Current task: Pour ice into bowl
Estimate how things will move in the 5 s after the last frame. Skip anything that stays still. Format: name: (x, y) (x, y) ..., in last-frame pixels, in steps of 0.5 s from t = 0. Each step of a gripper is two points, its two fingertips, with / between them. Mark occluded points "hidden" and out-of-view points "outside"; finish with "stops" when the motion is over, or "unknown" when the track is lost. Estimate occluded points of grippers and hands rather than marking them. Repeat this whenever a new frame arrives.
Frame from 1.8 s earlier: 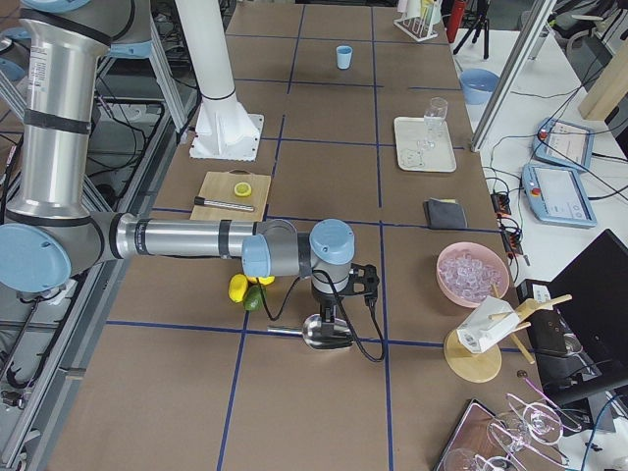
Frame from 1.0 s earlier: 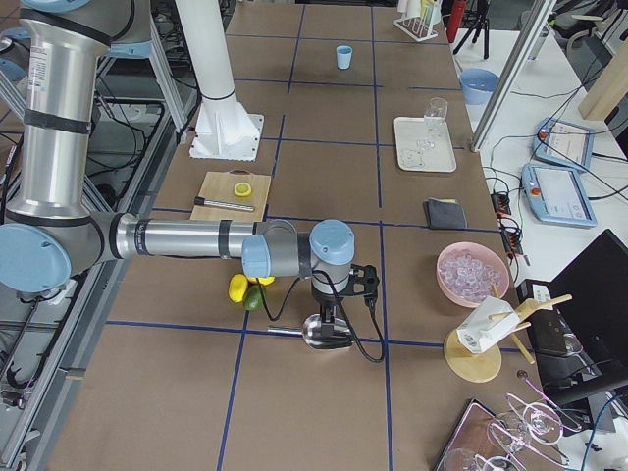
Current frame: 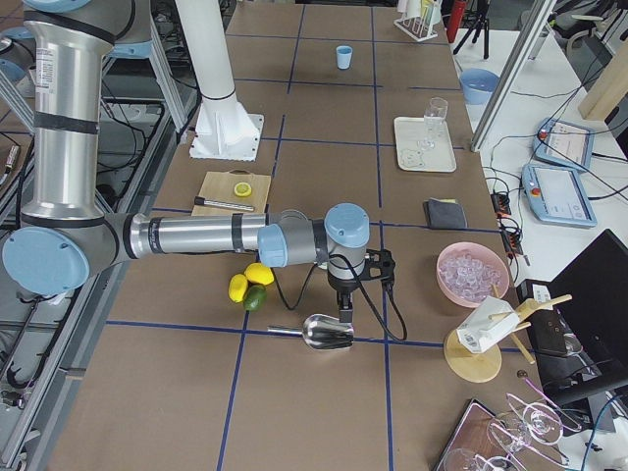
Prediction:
light green bowl: (329, 251) (329, 251) (329, 251) (329, 251) (330, 251) (331, 250) (339, 225) (346, 200) (354, 175) (349, 157) (343, 139)
robot's right gripper: (344, 284)/(345, 317) (348, 271)/(352, 303) (348, 241)/(355, 270) (335, 237)/(338, 262) (326, 256)/(328, 278) (326, 267)/(327, 275) (329, 260)/(329, 261) (340, 232)/(340, 233) (350, 186)/(350, 187) (342, 149)/(342, 150) (335, 142)/(335, 143)

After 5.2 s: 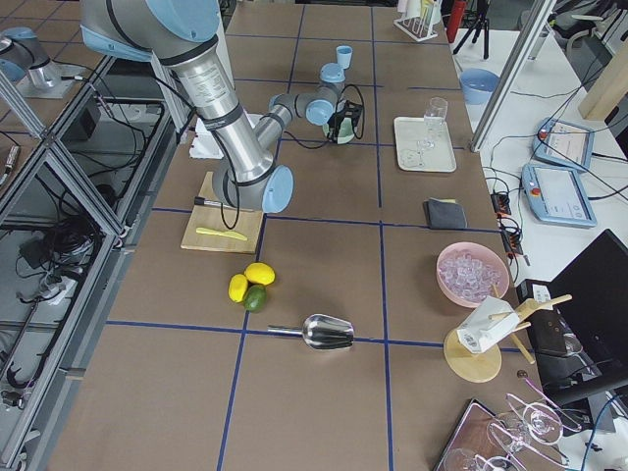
robot's left gripper: outside outside outside outside outside outside outside outside outside outside/(375, 6) (374, 16)/(369, 23)
robot's right gripper: (335, 142)/(334, 143) (335, 143)/(335, 144) (336, 146)/(336, 147) (339, 139)/(335, 151) (358, 134)/(354, 152) (368, 158)/(369, 178) (366, 215)/(375, 239) (350, 251)/(360, 278) stops

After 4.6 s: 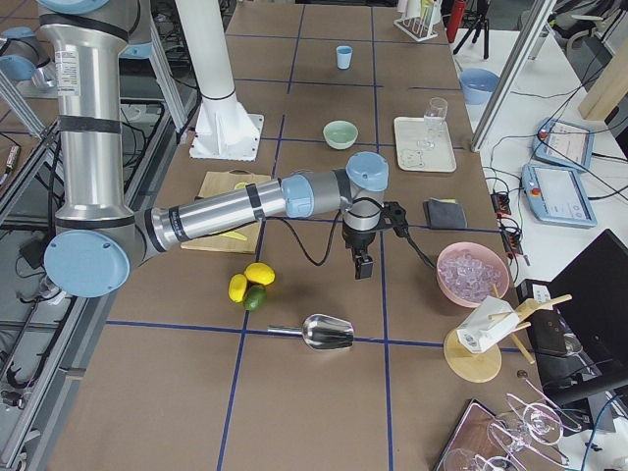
robot's left gripper: (382, 1)/(375, 9) (374, 17)/(369, 24) (368, 20)/(364, 29) (361, 25)/(359, 35) (353, 31)/(353, 41) (349, 36)/(348, 46) (347, 39)/(346, 49) (344, 42)/(343, 52) (341, 45)/(341, 56) (340, 50)/(340, 61) (340, 53)/(340, 64)

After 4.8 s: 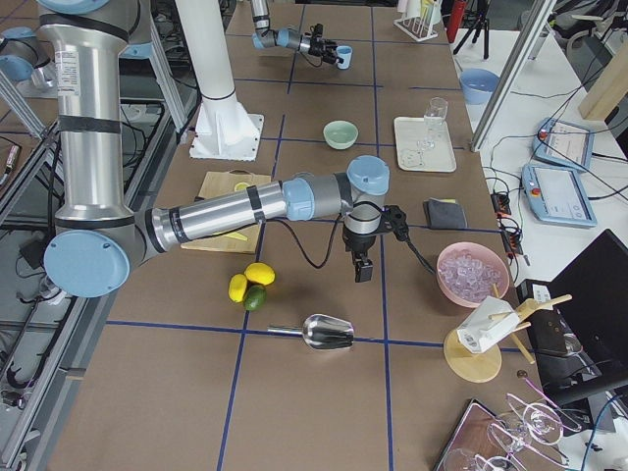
light blue cup: (343, 57) (343, 57) (344, 57) (344, 57) (345, 57) (348, 57) (351, 60) (356, 73) (361, 86) (358, 94) (354, 95)
robot's left gripper: (340, 52)/(340, 63) (340, 54)/(340, 65) (340, 54)/(340, 65) (341, 54)/(341, 64) (343, 55)/(343, 63) (344, 54)/(343, 61) (353, 57)/(350, 66) (363, 68)/(358, 76) (368, 85)/(363, 95) (361, 92)/(355, 105) (354, 91)/(347, 106)
robot's right gripper: (350, 252)/(359, 280) (350, 252)/(359, 280) (350, 252)/(360, 280) (350, 252)/(360, 280) (350, 252)/(359, 280) (349, 252)/(359, 281) (349, 253)/(358, 281) (348, 254)/(357, 283) (347, 256)/(356, 285) (346, 260)/(354, 289) (346, 264)/(353, 294)

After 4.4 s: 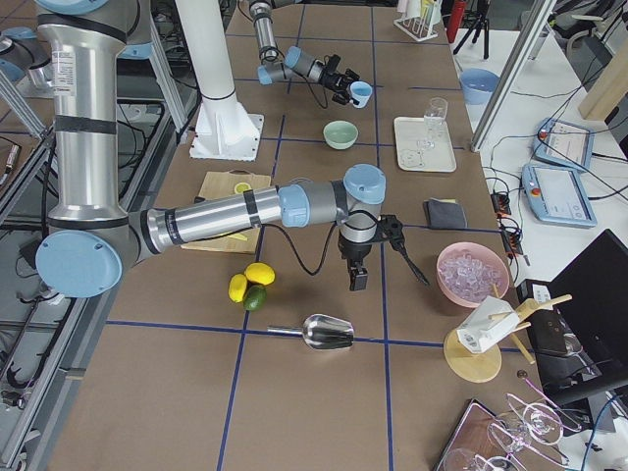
light blue cup: (359, 94) (355, 95) (350, 96) (346, 96) (347, 97) (347, 97) (354, 91) (363, 84) (366, 73) (366, 62) (367, 51)
robot's left gripper: (363, 92)/(357, 104) (355, 91)/(348, 106) (350, 88)/(345, 103) (350, 92)/(345, 103) (351, 95)/(347, 102) (350, 96)/(347, 102) (351, 94)/(347, 101) (362, 81)/(358, 93) (391, 67)/(385, 80) (383, 62)/(373, 75) (371, 49)/(361, 60)
robot's right gripper: (346, 259)/(354, 288) (346, 263)/(354, 292) (346, 268)/(352, 298) (346, 272)/(350, 303) (346, 275)/(350, 305) (347, 276)/(350, 307) (347, 276)/(350, 307) (347, 276)/(350, 307) (349, 274)/(353, 304) (351, 270)/(355, 301) (351, 269)/(356, 300)

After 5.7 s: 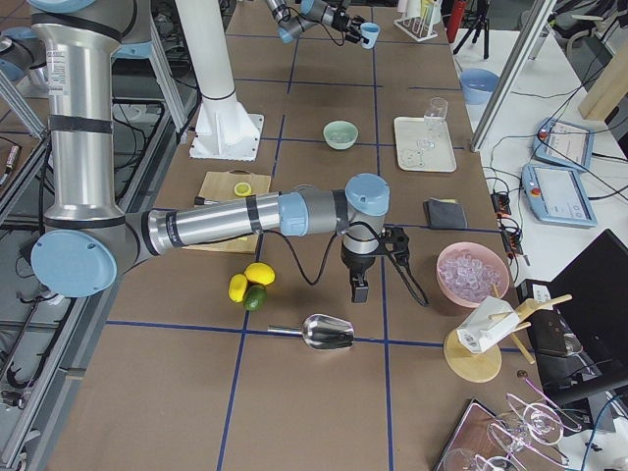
light blue cup: (369, 35) (363, 40) (356, 45) (350, 50) (347, 52) (343, 54) stops
robot's left gripper: (370, 33)/(365, 43) (361, 44)/(360, 51) (354, 48)/(354, 56) (349, 48)/(348, 56) (345, 51)/(344, 59) (342, 53)/(341, 61) (342, 50)/(341, 59) (343, 42)/(342, 52) (344, 38)/(342, 49) (354, 36)/(348, 48) (370, 26)/(361, 41)

